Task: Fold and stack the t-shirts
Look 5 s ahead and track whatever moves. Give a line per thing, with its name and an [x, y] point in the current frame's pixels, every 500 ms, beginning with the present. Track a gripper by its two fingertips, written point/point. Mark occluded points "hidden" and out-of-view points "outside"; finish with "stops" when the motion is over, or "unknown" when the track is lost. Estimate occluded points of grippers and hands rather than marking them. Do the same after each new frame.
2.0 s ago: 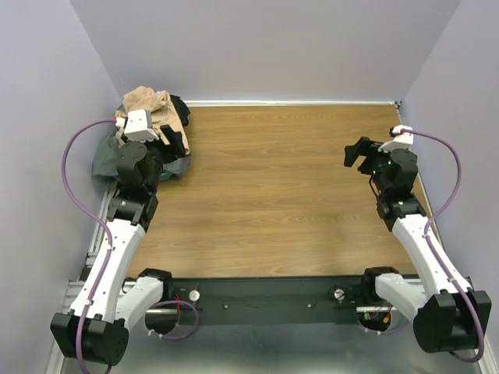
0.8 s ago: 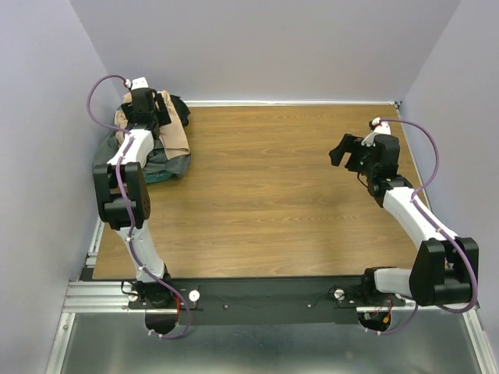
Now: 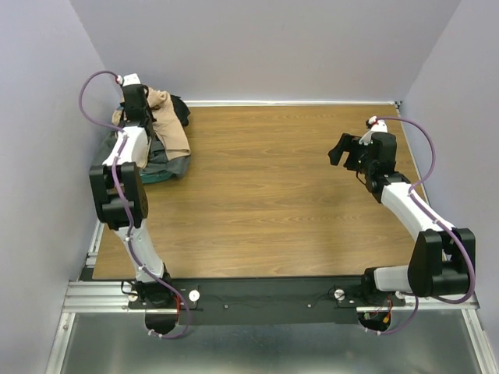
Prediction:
tan t-shirt: [153, 123] [150, 104] [230, 129] [266, 166] [269, 184] [269, 184] [269, 184] [270, 183] [300, 183] [307, 183] [307, 183]
robot's left gripper: [142, 116]/[142, 116] [130, 59]/[130, 59] [207, 50]/[207, 50] [229, 114]/[240, 116] [208, 172]/[221, 173] [204, 172]/[218, 172] [203, 171]/[216, 171] [202, 174]/[216, 174] [210, 182]/[224, 183] [219, 194]/[232, 195] [217, 202]/[230, 203]
robot's right gripper: [330, 152]/[352, 156] [334, 147]/[357, 150] [342, 136]/[365, 140] [339, 153]/[361, 156] [301, 197]/[317, 196] [263, 236]/[279, 232] [260, 221]/[269, 219] [300, 179]/[300, 179] [355, 166]/[355, 166] stops

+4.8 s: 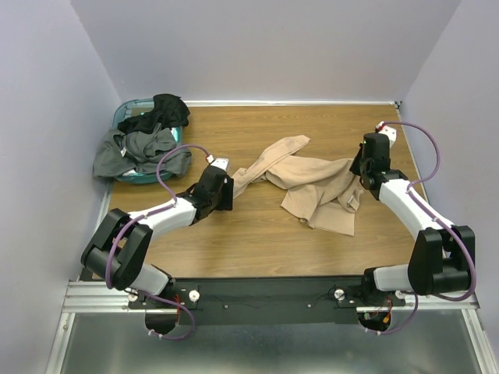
tan t-shirt: [307, 183] [307, 183] [309, 182] [311, 174] [305, 173] [295, 185] [295, 185] [294, 185] [293, 185] [289, 184] [288, 184]
robot's left gripper: [219, 199]/[232, 201] [219, 200]/[229, 201] [223, 198]/[223, 198] [197, 130]/[197, 130] [198, 155]/[198, 155] [199, 158]/[199, 158] [198, 157]/[198, 157] [194, 155]/[194, 155] [194, 154]/[194, 154] stops
robot's right gripper: [358, 163]/[358, 163] [358, 161]/[358, 161] [358, 161]/[358, 161] [388, 124]/[388, 124] [389, 108]/[389, 108] [346, 172]/[364, 178] [344, 196]/[360, 203] [345, 208]/[355, 213] [344, 212]/[354, 218] [346, 216]/[353, 220] [345, 215]/[345, 215]

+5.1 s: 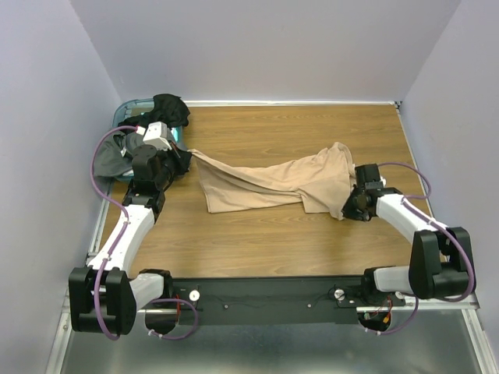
tan t-shirt: [288, 184] [284, 179] [306, 138] [343, 145] [289, 167] [324, 101] [331, 142] [308, 176] [272, 193] [264, 196] [264, 196]
robot's left gripper: [190, 152]/[190, 152] [189, 147]/[189, 147] [173, 88]/[173, 88] [155, 90]/[155, 90] [186, 88]/[186, 88] [168, 86]/[168, 86] [142, 100]/[142, 100] [199, 107]/[205, 106] [232, 125]/[246, 125] [221, 156]/[235, 156] [224, 163]/[238, 163]
robot's right gripper: [345, 215]/[345, 215] [368, 136]/[368, 136] [431, 54]/[431, 54] outside [393, 31]/[393, 31] [474, 13]/[474, 13] outside [395, 33]/[400, 34] [361, 82]/[390, 89] [308, 152]/[330, 154] [304, 160]/[325, 163]

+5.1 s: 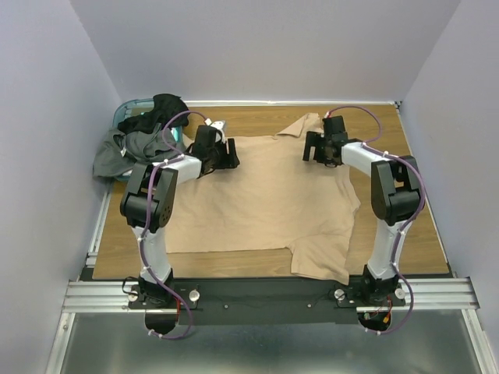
tan t-shirt: [264, 196] [278, 191] [298, 185] [298, 185] [297, 183] [296, 169] [298, 164] stops
robot's left gripper: [225, 162]/[239, 162] [236, 153]/[250, 153] [256, 148]/[269, 149] [241, 147]/[255, 149] [227, 161]/[241, 162] [229, 143]/[243, 144] [228, 136]/[242, 136] [199, 162]/[214, 161] [194, 188]/[203, 187] [200, 193]/[202, 193] [205, 191]/[205, 191]
robot's right gripper: [305, 158]/[326, 161] [326, 150]/[346, 157] [348, 150]/[368, 158] [347, 149]/[368, 157] [340, 171]/[361, 179] [340, 155]/[360, 164] [339, 145]/[358, 154] [344, 142]/[364, 151] [344, 156]/[365, 165] [344, 159]/[365, 168] [341, 168]/[361, 177]

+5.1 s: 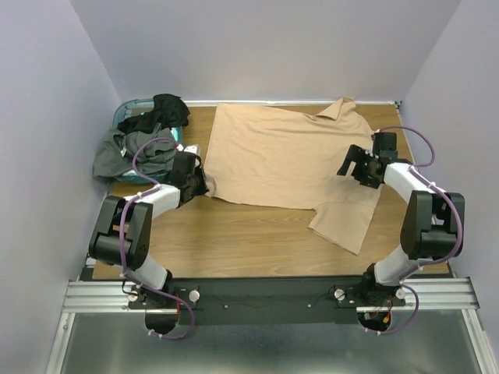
tan t-shirt: [299, 164] [301, 160] [300, 148] [299, 146] [299, 146] [299, 146] [299, 146] [300, 145] [299, 149] [294, 156] [293, 157]
robot's left gripper: [206, 186]/[206, 186] [204, 168]/[204, 168] [204, 143]/[204, 143] [208, 146]/[208, 146] [211, 150]/[211, 150] [212, 151]/[212, 151] [212, 152]/[212, 152] [211, 155]/[211, 155] [208, 169]/[208, 169] [203, 179]/[203, 179] [205, 179]/[205, 179]
robot's right gripper: [338, 173]/[359, 182] [337, 173]/[357, 182] [335, 151]/[355, 160] [325, 158]/[346, 165] [338, 204]/[358, 213] [343, 215]/[354, 220] [345, 212]/[348, 214] [348, 209]/[348, 209] [355, 206]/[355, 206] [364, 202]/[364, 202] [363, 196]/[363, 196]

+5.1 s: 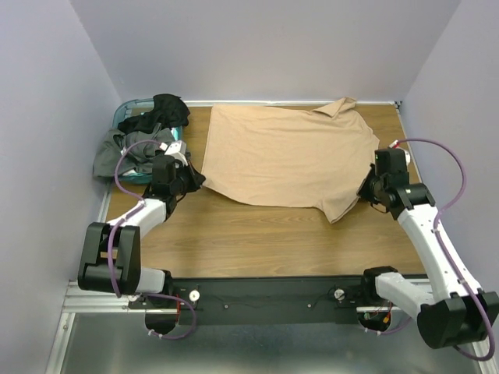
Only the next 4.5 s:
tan t-shirt: [293, 157] [294, 149] [295, 143] [295, 141] [295, 140] [295, 140] [295, 140] [295, 145] [295, 156] [290, 160]
robot's left gripper: [205, 176]/[205, 176] [207, 156]/[207, 156] [209, 136]/[209, 136] [206, 133]/[206, 133] [207, 131]/[207, 131] [204, 122]/[213, 120] [229, 146]/[238, 145] [226, 151]/[235, 150] [221, 169]/[230, 169] [214, 174]/[224, 174]
robot's right gripper: [362, 191]/[362, 191] [358, 155]/[358, 155] [358, 135]/[358, 135] [360, 132]/[360, 132] [363, 130]/[363, 130] [354, 121]/[374, 130] [346, 165]/[365, 173] [353, 170]/[371, 179] [356, 187]/[375, 196] [350, 172]/[366, 180]

